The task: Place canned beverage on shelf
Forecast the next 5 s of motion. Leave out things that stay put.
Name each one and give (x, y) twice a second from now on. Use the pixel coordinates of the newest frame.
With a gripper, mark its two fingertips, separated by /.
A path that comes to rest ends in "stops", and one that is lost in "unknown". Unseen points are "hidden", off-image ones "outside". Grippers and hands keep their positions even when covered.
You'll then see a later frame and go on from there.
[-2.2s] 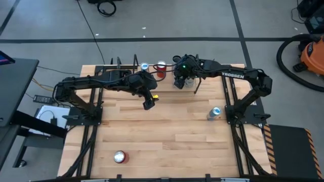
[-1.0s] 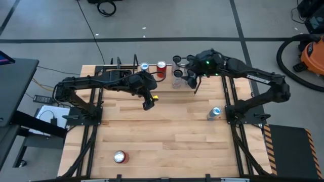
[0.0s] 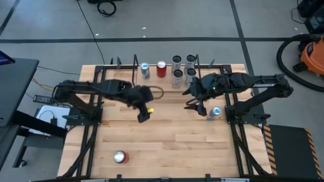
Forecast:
robot's left gripper: (148, 102)/(152, 113) (140, 121)/(143, 132) (131, 133)/(136, 144) (124, 148)/(130, 159) (114, 146)/(121, 157) (115, 149)/(123, 159) (117, 152)/(124, 161) stops
robot's right gripper: (184, 108)/(183, 95) (184, 110)/(183, 96) (184, 110)/(183, 96) (184, 109)/(182, 96) (183, 110)/(182, 96) (183, 110)/(182, 97) (183, 111)/(181, 98) (182, 110)/(179, 97) (179, 108)/(177, 94) stops

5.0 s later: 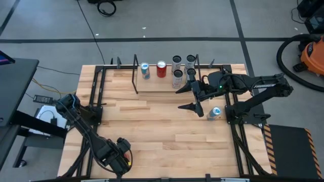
red soda can: (121, 157) (121, 157) (121, 157) (121, 157) (122, 157) (122, 158) (123, 158) hidden (134, 150) (144, 133) (153, 110)
robot's left gripper: (117, 154)/(124, 163) (116, 155)/(124, 164) (117, 157)/(125, 165) (117, 156)/(125, 165) (117, 154)/(126, 165) (117, 156)/(126, 167) (119, 155)/(126, 165) (122, 155)/(128, 164) (130, 146)/(135, 156) (141, 130)/(145, 140) (150, 102)/(154, 111)
robot's right gripper: (178, 108)/(176, 94) (178, 108)/(176, 94) (178, 108)/(176, 93) (178, 108)/(176, 93) (178, 107)/(176, 93) (178, 107)/(176, 93) (178, 107)/(176, 93) (178, 107)/(176, 93) (177, 104)/(175, 90) (175, 99)/(174, 85) (174, 94)/(174, 80)

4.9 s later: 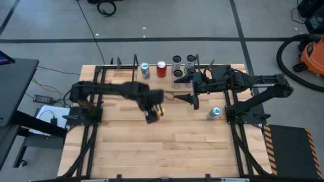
red soda can: (153, 112) (153, 101) (152, 91) (150, 81) stops
robot's left gripper: (149, 109)/(153, 118) (148, 79)/(153, 88) (149, 74)/(152, 83) stops
robot's right gripper: (174, 96)/(174, 82) (173, 88)/(175, 74) (171, 78)/(174, 66) stops

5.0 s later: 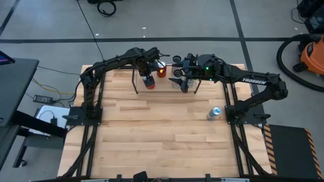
robot's left gripper: (148, 76)/(151, 84) (148, 76)/(151, 85) (147, 74)/(151, 84) (146, 71)/(150, 81) (140, 70)/(144, 80) (132, 70)/(137, 80) (128, 69)/(133, 79) stops
robot's right gripper: (169, 78)/(172, 66) (169, 78)/(172, 66) (169, 78)/(172, 66) (169, 78)/(172, 66) (167, 77)/(171, 64) (161, 74)/(164, 60) (151, 73)/(155, 60) (149, 79)/(152, 68) (148, 82)/(151, 71) (147, 82)/(149, 71) (146, 83)/(148, 72)

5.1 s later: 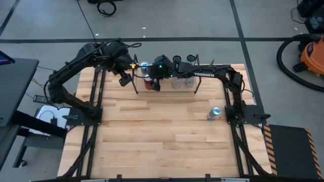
red soda can: (149, 82) (149, 82) (149, 82) (154, 82) (159, 81) (160, 78) (161, 80) stops
robot's right gripper: (146, 83)/(148, 72) (148, 84)/(149, 74) (148, 83)/(150, 74) (153, 82)/(155, 74) (158, 81)/(160, 73) (160, 77)/(162, 69) (162, 79)/(164, 71) stops

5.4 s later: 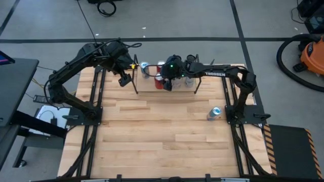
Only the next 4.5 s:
robot's right gripper: (159, 82)/(161, 73) (158, 81)/(160, 72) (158, 81)/(160, 72) (158, 81)/(160, 71) (157, 78)/(159, 68) (161, 78)/(163, 67) (177, 78)/(179, 67) (197, 88)/(200, 77) (214, 100)/(219, 90) (219, 107)/(225, 99)

